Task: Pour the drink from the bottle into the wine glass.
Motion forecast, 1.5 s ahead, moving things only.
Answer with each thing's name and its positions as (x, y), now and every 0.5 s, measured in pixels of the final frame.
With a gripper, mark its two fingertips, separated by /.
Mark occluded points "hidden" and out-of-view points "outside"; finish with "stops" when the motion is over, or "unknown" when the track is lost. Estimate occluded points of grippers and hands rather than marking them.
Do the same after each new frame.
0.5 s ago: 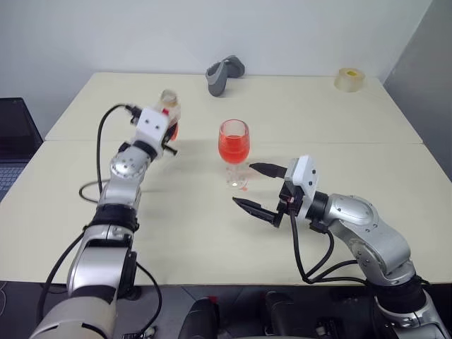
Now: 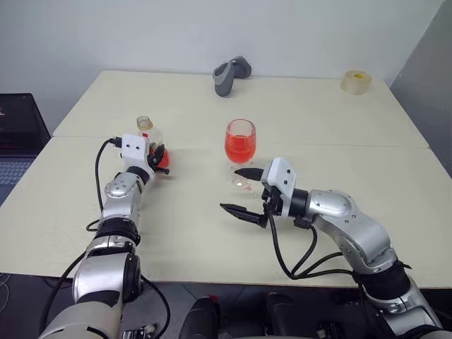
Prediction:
left gripper: (138, 143)/(163, 145) (129, 155)/(158, 157) (121, 167)/(153, 169) (117, 177)/(151, 178)
right gripper: (220, 205)/(234, 172) (236, 198)/(255, 172) (253, 191)/(275, 172) (265, 182)/(291, 168)

